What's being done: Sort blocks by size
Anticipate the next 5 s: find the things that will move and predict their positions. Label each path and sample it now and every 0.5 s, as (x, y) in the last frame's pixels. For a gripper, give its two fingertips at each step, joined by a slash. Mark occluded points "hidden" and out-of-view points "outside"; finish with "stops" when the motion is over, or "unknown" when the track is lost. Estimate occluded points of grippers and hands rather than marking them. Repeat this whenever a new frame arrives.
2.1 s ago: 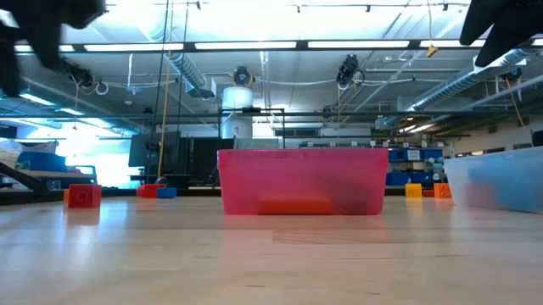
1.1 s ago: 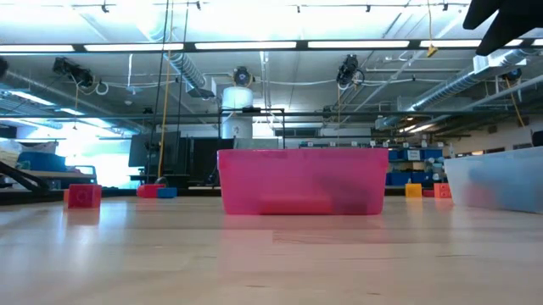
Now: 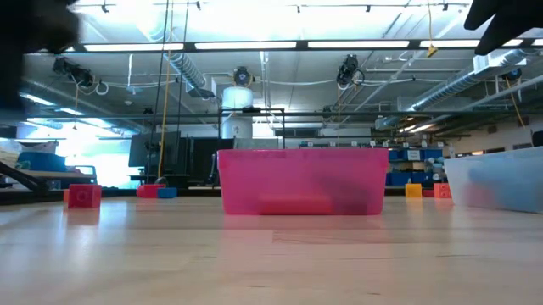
small blue block: (7, 110) (198, 87) (257, 136) hidden hidden hidden hidden hidden hidden hidden hidden
robot's left gripper: outside/(13, 108) (200, 97)/(206, 91) (258, 138)/(261, 136) (260, 172)/(266, 170) (260, 171)/(268, 166) (251, 145)/(260, 138) (179, 149)/(188, 144) (135, 182)/(141, 178) (146, 177)/(148, 175) (156, 182)/(156, 182) (151, 189)/(151, 190)
robot's right gripper: (471, 33)/(480, 56) (432, 51)/(448, 68) (399, 61)/(422, 77) (384, 53)/(408, 71) (379, 49)/(403, 68) (380, 49)/(403, 68) (377, 51)/(399, 69) (374, 51)/(396, 68) stops

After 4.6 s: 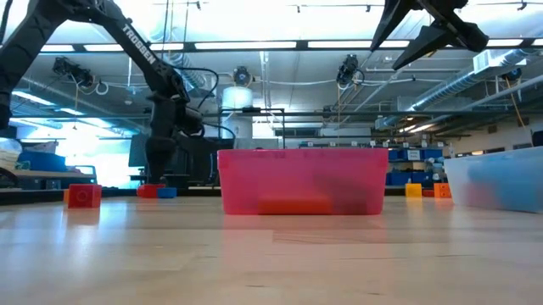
large red block: (151, 191) (151, 191) (153, 191) (164, 159) (208, 115) (274, 63) (340, 11) (369, 2) (370, 4) (381, 16) (409, 43)
robot's left gripper: (154, 185)/(154, 184) (149, 189)/(150, 190) (151, 189)/(152, 190) (149, 173)/(154, 172) (185, 107)/(192, 100) (251, 50)/(260, 35) (338, 4)/outside (367, 6)/outside (365, 10)/outside (364, 13)/outside (360, 26)/outside
robot's right gripper: (373, 53)/(394, 70) (373, 53)/(394, 70) (373, 53)/(394, 70) (383, 54)/(403, 70) (445, 44)/(459, 62) outside/(420, 34) outside outside/(371, 14) outside/(359, 12) outside/(359, 9) (381, 0)/(377, 25)

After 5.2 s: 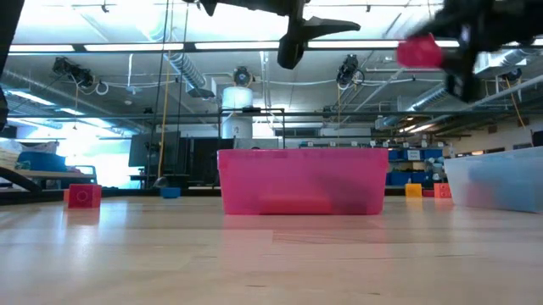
large red block: (420, 53) (460, 98) (492, 133) hidden hidden hidden hidden hidden hidden hidden hidden
robot's left gripper: (360, 25)/outside (360, 25)/outside (360, 26)/outside (357, 31)/outside (327, 50)/(341, 16) (207, 17)/outside (86, 36)/(106, 15) (49, 62)/(68, 53) outside/(5, 80) outside outside
robot's right gripper: (405, 41)/(405, 63) (475, 117)/(485, 128) (480, 142)/(491, 148) (491, 158)/(503, 162) (445, 84)/(455, 99) (433, 71)/(438, 90) (433, 82)/(438, 99) stops

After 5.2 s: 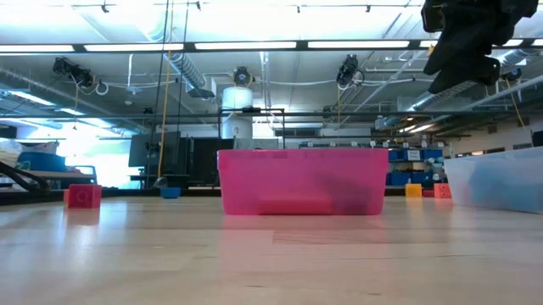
flat yellow block: hidden hidden hidden hidden hidden hidden hidden hidden hidden (163, 69) (298, 104)
robot's left gripper: outside outside outside outside outside outside outside outside outside (187, 64)/(184, 57) (302, 95)/(306, 93)
robot's right gripper: (428, 76)/(431, 93) (425, 76)/(429, 93) (419, 77)/(425, 93) (419, 77)/(425, 93) (418, 75)/(424, 91) (414, 71)/(420, 88) (415, 71)/(420, 88) (415, 71)/(420, 88) (413, 68)/(418, 86) (407, 60)/(412, 79) (405, 59)/(411, 79)

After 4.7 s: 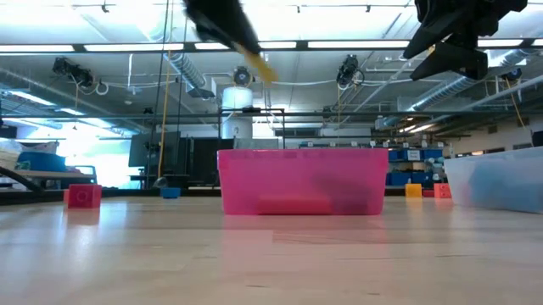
flat yellow block: (256, 62) (312, 119) hidden hidden hidden hidden hidden hidden hidden hidden hidden
robot's left gripper: (256, 59)/(258, 54) (318, 118)/(324, 118) (317, 133)/(327, 133) (323, 90)/(334, 85) (269, 70)/(273, 60) (170, 74)/(165, 56) (151, 71)/(139, 54) (151, 71)/(139, 53) (157, 63)/(146, 42) (159, 60)/(148, 38) (161, 56)/(150, 34)
robot's right gripper: (406, 60)/(412, 79) (405, 59)/(411, 79) (406, 59)/(411, 78) (408, 57)/(412, 77) (381, 6)/(384, 28) (418, 44)/(434, 57) outside outside outside outside outside

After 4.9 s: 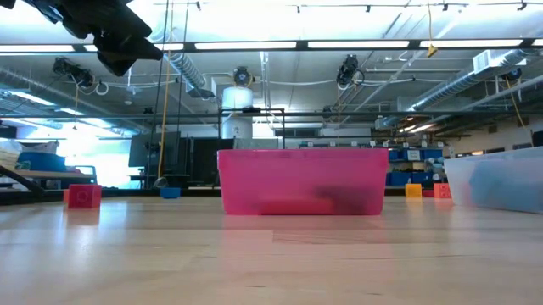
robot's left gripper: (161, 56)/(150, 34) (162, 55)/(151, 32) (164, 49)/(153, 26) (166, 45)/(155, 21) (166, 45)/(155, 21) (166, 45)/(155, 21) (166, 45)/(155, 21) (165, 42)/(156, 17) (160, 50)/(156, 31) (167, 60)/(168, 45) (167, 62)/(169, 47)
robot's right gripper: outside outside outside outside (536, 60)/outside (528, 151)/outside (521, 150)/outside (439, 80)/(490, 87) (397, 98)/(429, 100) (391, 145)/(418, 145) (395, 184)/(420, 183)

